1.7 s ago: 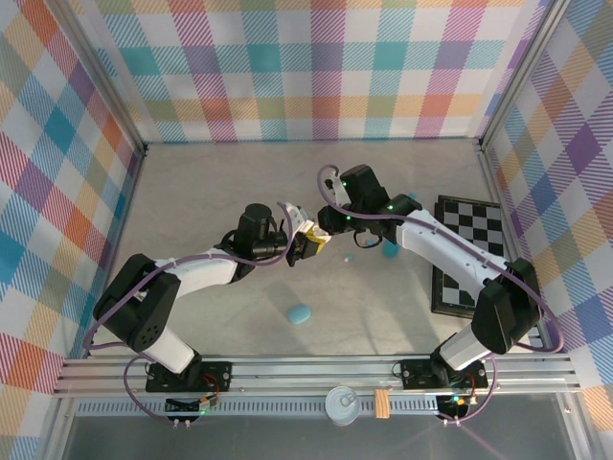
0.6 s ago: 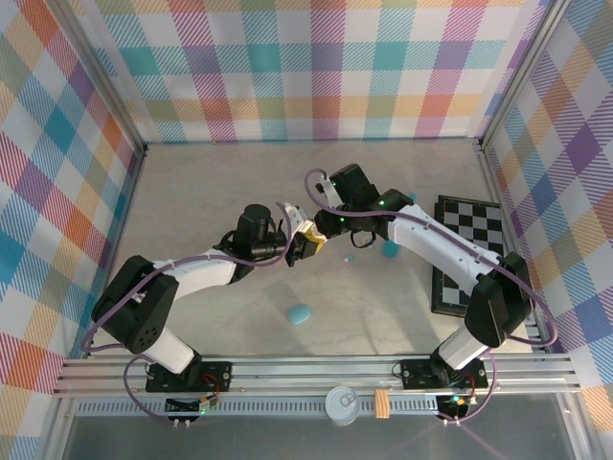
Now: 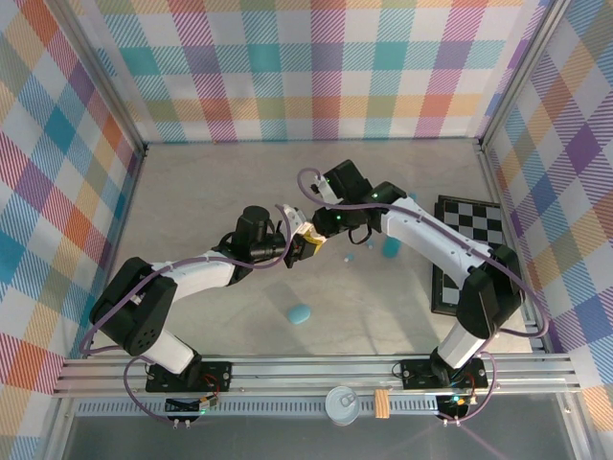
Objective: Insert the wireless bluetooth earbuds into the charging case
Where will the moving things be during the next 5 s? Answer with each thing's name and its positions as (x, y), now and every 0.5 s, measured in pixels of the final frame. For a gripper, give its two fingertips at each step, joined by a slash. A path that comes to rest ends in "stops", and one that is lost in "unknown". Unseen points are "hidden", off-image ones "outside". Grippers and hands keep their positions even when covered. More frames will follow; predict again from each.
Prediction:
robot's right gripper: (319, 225)/(323, 223) (316, 227)/(321, 225) (312, 227)/(320, 223) (313, 226)/(326, 221) (320, 225)/(334, 221) (324, 223)/(336, 220) (318, 227)/(333, 223) (320, 213)/(343, 211) (312, 219)/(336, 217) (317, 222)/(341, 213) (322, 250)/(327, 230)

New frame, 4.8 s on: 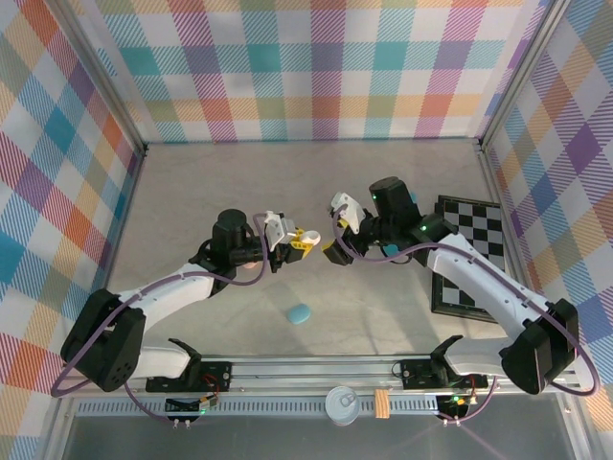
white charging case: (310, 238) (310, 238) (309, 238) (309, 236) (310, 223) (310, 215) (317, 213) stops
robot's left gripper: (309, 240)/(311, 244) (310, 243)/(311, 247) (310, 242)/(311, 247) (295, 225)/(307, 252) (268, 223)/(293, 244) (260, 226)/(288, 244) (244, 229)/(275, 241) (233, 254)/(259, 268) (239, 261)/(255, 270) (245, 262)/(256, 268) (272, 237)/(281, 244)
robot's right gripper: (323, 249)/(334, 226) (317, 249)/(319, 234) (314, 246)/(315, 239) (317, 239)/(319, 234) (311, 216)/(315, 214) (311, 218)/(318, 218) (316, 213)/(337, 210) (318, 212)/(340, 205) (319, 209)/(342, 202) (320, 204)/(345, 201) (327, 208)/(346, 214)

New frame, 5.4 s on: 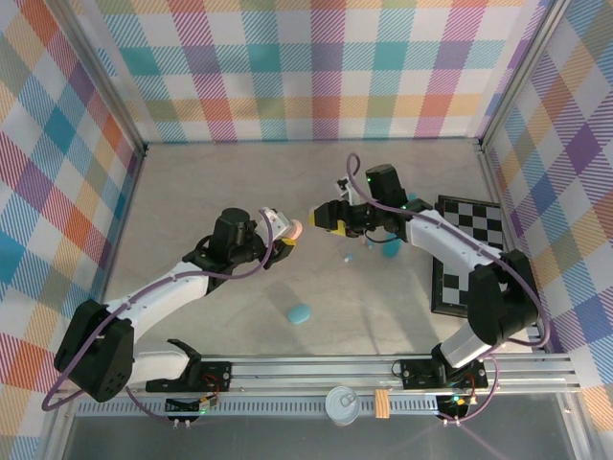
pink charging case: (292, 229) (294, 233) (295, 235) (296, 216) (296, 199) (293, 196) (289, 200) (290, 201) (290, 202) (291, 206) (294, 215)
robot's left gripper: (287, 232)/(293, 241) (291, 234)/(297, 243) (289, 233)/(298, 246) (280, 212)/(298, 231) (285, 201)/(297, 217) (287, 195)/(297, 209) (289, 196)/(299, 211) (290, 198)/(297, 209) (290, 199)/(297, 211) (293, 203)/(299, 214) (294, 213)/(299, 224)
robot's right gripper: (310, 223)/(324, 228) (297, 233)/(307, 236) (299, 233)/(303, 235) (307, 213)/(309, 216) (305, 198)/(304, 202) (298, 200)/(297, 204) (299, 200)/(297, 204) (299, 201)/(297, 204) (299, 203)/(298, 206) (299, 201)/(297, 214) (310, 210)/(320, 206)

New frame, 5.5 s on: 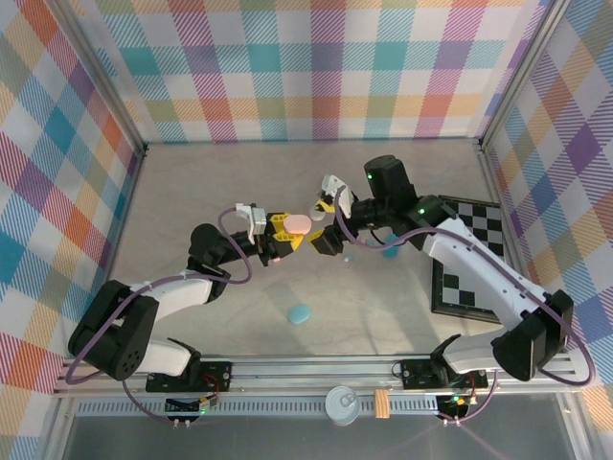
robot's right gripper: (308, 239)/(316, 210) (305, 232)/(314, 204) (303, 224)/(313, 198) (306, 210)/(321, 185) (335, 200)/(352, 183) (360, 215)/(378, 223) (344, 251)/(356, 261) (340, 252)/(351, 261) (340, 243)/(351, 251) (346, 248)/(356, 254) (340, 249)/(348, 254)

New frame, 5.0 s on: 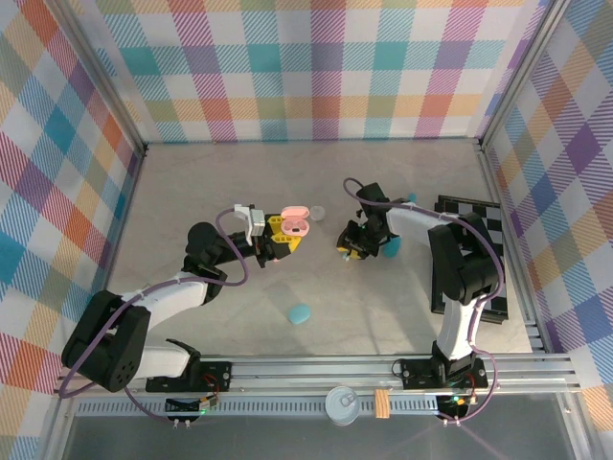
blue earbud: (347, 257) (346, 256) (349, 259) (357, 258) (365, 258) (367, 259) (367, 259) hidden hidden hidden (371, 256)
robot's right gripper: (340, 249)/(348, 254) (340, 250)/(348, 253) (344, 254)/(349, 255) (357, 256)/(364, 254) (360, 254)/(369, 252) (365, 257)/(373, 254) (365, 258)/(372, 255) (364, 256)/(375, 255) (374, 256)/(384, 263) (373, 252)/(380, 260) (371, 255)/(377, 263)

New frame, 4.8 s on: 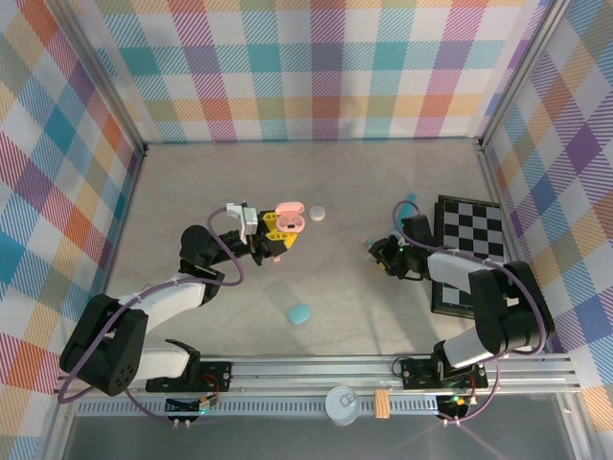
pink charging case: (289, 218) (289, 217) (289, 217) (289, 217) (289, 217) (289, 217) (291, 219) (292, 222) (292, 224) (299, 222) (305, 219)
blue earbud: (371, 256) (371, 257) (371, 256) (371, 255) (370, 254) (369, 253) (370, 250) (371, 251) (372, 254) (359, 245) (347, 235)
robot's right gripper: (371, 253)/(377, 261) (370, 256)/(376, 263) (370, 255)/(375, 260) (369, 250)/(373, 255) (369, 251)/(372, 255) (369, 251)/(372, 254) (372, 249)/(376, 251) (372, 251)/(376, 252) (373, 251)/(377, 252) (371, 250)/(376, 251) (353, 231)/(358, 233)

